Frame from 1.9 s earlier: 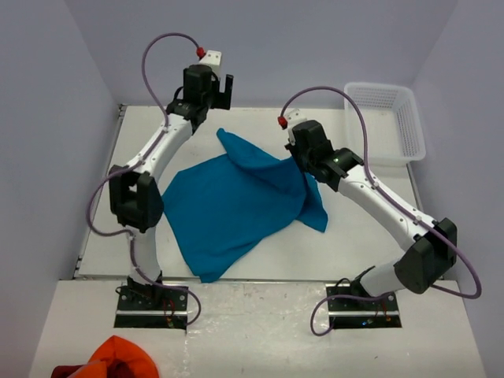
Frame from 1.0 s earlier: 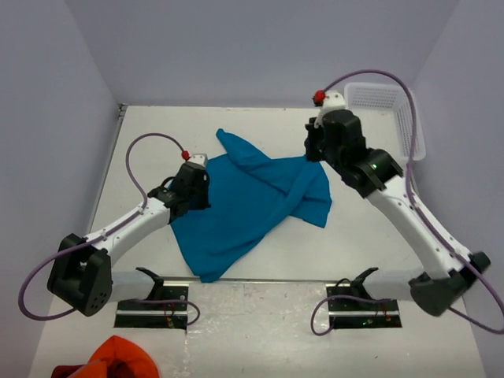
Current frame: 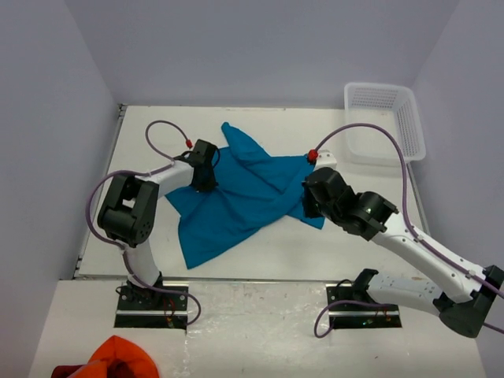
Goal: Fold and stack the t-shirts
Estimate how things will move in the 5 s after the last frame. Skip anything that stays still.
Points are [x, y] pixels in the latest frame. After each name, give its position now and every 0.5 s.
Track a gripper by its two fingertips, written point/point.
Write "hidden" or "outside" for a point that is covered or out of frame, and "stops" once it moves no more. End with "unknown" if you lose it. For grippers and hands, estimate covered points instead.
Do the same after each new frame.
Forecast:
robot's left gripper: [210, 189]/[210, 189] [193, 168]/[196, 168] [179, 155]/[193, 153] [180, 175]/[194, 173] [177, 174]/[191, 172] [178, 178]/[193, 176] [184, 197]/[198, 196] [190, 229]/[201, 225] [181, 253]/[192, 249] [179, 264]/[192, 261] [181, 264]/[192, 263]
robot's right gripper: [303, 202]/[303, 202] [297, 207]/[320, 207] [307, 227]/[322, 231] [309, 223]/[322, 229] [308, 222]/[316, 225] [311, 225]/[311, 225] [312, 221]/[312, 221] [311, 211]/[311, 211] [308, 204]/[308, 204] stops

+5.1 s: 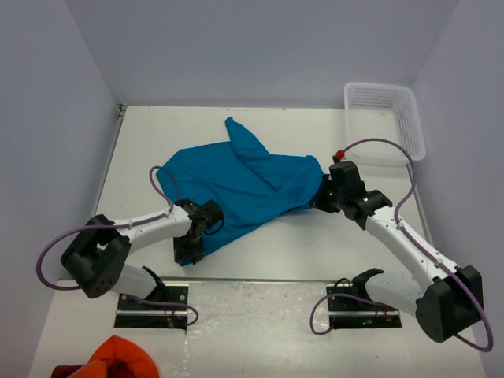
teal t-shirt: [232, 187] [234, 188] [237, 187] [246, 173] [242, 162] [253, 174] [276, 178] [264, 115] [262, 114] [255, 154] [240, 93]
robot's left gripper: [182, 264]/[192, 263] [188, 262]/[192, 261] [193, 258]/[193, 258] [191, 189]/[191, 189] [131, 123]/[131, 123] [86, 105]/[86, 105] [153, 52]/[153, 52] [148, 55]/[148, 55] [99, 40]/[99, 40] [175, 51]/[175, 51] [133, 40]/[133, 40]
robot's right gripper: [311, 202]/[311, 202] [315, 203]/[315, 203] [316, 201]/[316, 201] [324, 151]/[324, 151] [357, 101]/[357, 101] [460, 113]/[460, 113] [354, 46]/[354, 46] [366, 44]/[366, 44] [438, 63]/[438, 63] [325, 31]/[325, 31] [334, 27]/[334, 27]

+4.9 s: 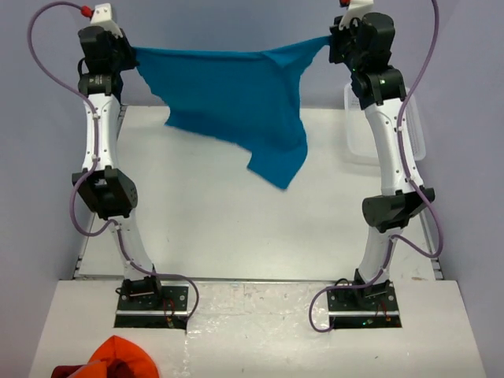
teal t-shirt: [240, 99] [240, 71] [241, 105] [249, 123] [250, 120] [248, 110] [245, 101] [240, 102] [236, 169] [235, 190] [234, 189]
robot's left gripper: [136, 50]/[136, 50] [142, 46]/[142, 46] [148, 97]/[148, 97] [151, 60]/[151, 60] [126, 35]/[126, 35] [156, 22]/[156, 22] [132, 28]/[132, 28] [150, 104]/[150, 104] [154, 172]/[154, 172] [162, 201]/[162, 201] [146, 196]/[146, 196]
robot's right gripper: [331, 37]/[331, 37] [335, 41]/[335, 41] [333, 101]/[333, 101] [348, 71]/[348, 71] [399, 63]/[399, 63] outside [341, 1]/[341, 1] [326, 117]/[326, 117] [320, 187]/[320, 187] [310, 226]/[310, 226] [324, 221]/[324, 221]

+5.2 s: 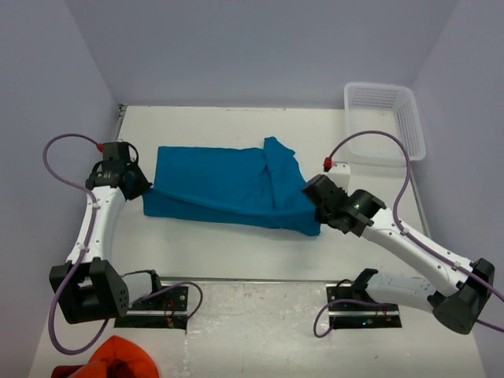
teal t-shirt: [234, 188] [239, 132] [227, 79] [231, 75] [227, 102] [224, 75] [233, 82] [240, 159] [230, 205] [232, 186] [238, 105]
robot's left gripper: [146, 189]/[146, 189] [141, 98]/[141, 98] [120, 36]/[120, 36] [68, 2]/[68, 2] outside [114, 9]/[114, 9] [114, 29]/[114, 29] [141, 177]/[141, 177] [135, 187]/[135, 187] [144, 140]/[144, 140] [140, 50]/[140, 50]
robot's right gripper: [325, 211]/[325, 211] [327, 71]/[327, 71] [328, 31]/[328, 31] [384, 2]/[384, 2] outside [348, 5]/[348, 5] [355, 33]/[355, 33] [325, 183]/[325, 183] [319, 218]/[319, 218] [317, 153]/[317, 153] [327, 38]/[327, 38]

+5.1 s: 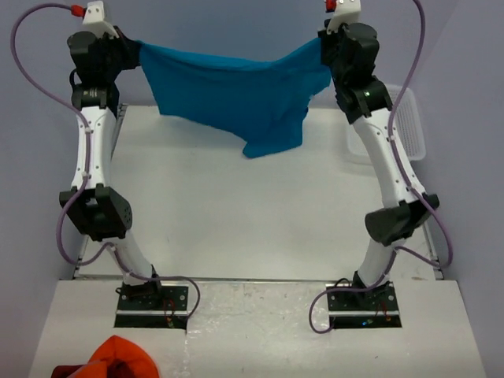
teal t-shirt: [239, 95] [249, 99] [241, 118] [234, 85] [236, 102] [238, 175] [234, 195] [241, 178] [255, 144] [241, 179] [233, 213]
robot's left gripper: [139, 44]/[139, 44] [96, 23]/[96, 23] [137, 3]/[137, 3] [120, 11]/[120, 11] [141, 118]/[141, 118] [142, 169]/[142, 169] [146, 191]/[146, 191] [148, 151]/[148, 151] [116, 93]/[116, 93] [62, 95]/[62, 95] [146, 114]/[146, 114]
robot's right gripper: [329, 34]/[329, 34] [398, 25]/[398, 25] outside outside [318, 131]/[318, 131] [322, 180]/[322, 180] [312, 210]/[312, 210] [315, 172]/[315, 172] [399, 93]/[399, 93] [413, 95]/[413, 95] [305, 72]/[305, 72]

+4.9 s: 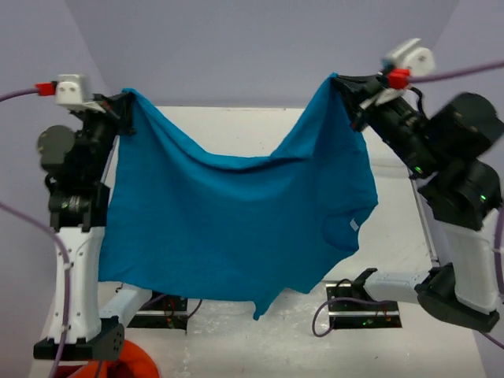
teal t-shirt: [235, 214] [229, 206] [230, 194] [225, 186] [224, 188] [224, 194] [224, 197] stops
robot's left gripper: [131, 92]/[131, 92] [157, 137]/[157, 137] [156, 124]/[156, 124] [144, 133]/[144, 133] [148, 126]/[148, 126] [149, 150]/[149, 150] [145, 163]/[145, 163] [143, 171]/[143, 171] [140, 187]/[153, 179] [150, 127]/[150, 127] [162, 152]/[162, 152]
robot's right gripper: [331, 74]/[331, 74] [278, 112]/[278, 112] [290, 107]/[290, 107] [289, 108]/[289, 108] [288, 113]/[288, 113] [292, 141]/[292, 141] [291, 156]/[291, 156] [291, 164]/[291, 164] [282, 180]/[301, 173] [293, 136]/[293, 136] [284, 154]/[295, 154]

